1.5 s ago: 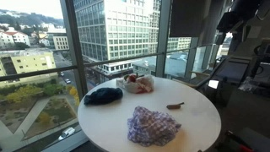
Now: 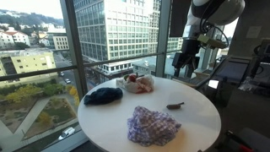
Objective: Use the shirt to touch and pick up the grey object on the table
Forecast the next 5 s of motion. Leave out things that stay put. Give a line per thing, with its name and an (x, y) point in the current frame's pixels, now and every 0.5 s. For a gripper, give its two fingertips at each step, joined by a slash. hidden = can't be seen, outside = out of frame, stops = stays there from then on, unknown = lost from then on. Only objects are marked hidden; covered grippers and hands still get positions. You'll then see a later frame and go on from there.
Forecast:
gripper: (189, 77)/(178, 76) (169, 103)/(159, 107) (163, 110)/(156, 118) (158, 111)/(154, 121) (157, 113)/(156, 121) (156, 115)/(155, 119) (155, 116)/(154, 117) (154, 111)/(154, 111) (155, 107)/(151, 110) (150, 100)/(142, 105) (152, 108)/(147, 116)

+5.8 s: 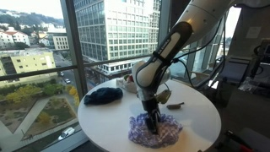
purple checkered shirt: (154, 130) (158, 128) (162, 123) (166, 109) (170, 99) (173, 101) stops
gripper: (160, 127)/(157, 135) (159, 129)/(158, 131) (164, 121)/(163, 123) (166, 101)/(164, 102) (171, 84)/(170, 85) (176, 87)/(173, 88) (175, 93)/(165, 96) (173, 87)/(161, 90) (174, 87)/(161, 90) (177, 86)/(166, 91) (180, 85)/(174, 92)

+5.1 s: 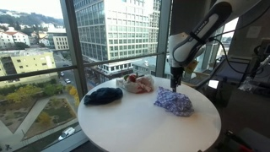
purple checkered shirt: (174, 102) (174, 102) (174, 102) (174, 103) (174, 103) (174, 103) (174, 102) (174, 99) (175, 96) (176, 88) (175, 81)
gripper: (179, 85)/(175, 92) (174, 90)/(175, 96) (172, 93)/(174, 100) (171, 99)/(173, 106) (171, 103)/(173, 109) (172, 105)/(173, 109) (173, 105)/(173, 108) (172, 99)/(171, 102) (173, 90)/(170, 93) (174, 81)/(170, 84) (175, 70)/(171, 74)

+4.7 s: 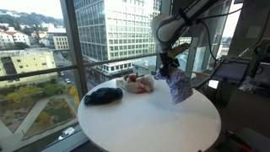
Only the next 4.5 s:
purple checkered shirt: (176, 84) (174, 78) (173, 72) (167, 81) (162, 91) (157, 100) (158, 105) (159, 110) stops
gripper: (174, 76)/(170, 79) (175, 67)/(170, 70) (171, 61)/(166, 65) (164, 66)/(159, 69) (156, 78)/(151, 81) (156, 92)/(151, 95) (158, 105)/(154, 108) (161, 107)/(154, 111) (163, 102)/(153, 107) (164, 94)/(153, 98)

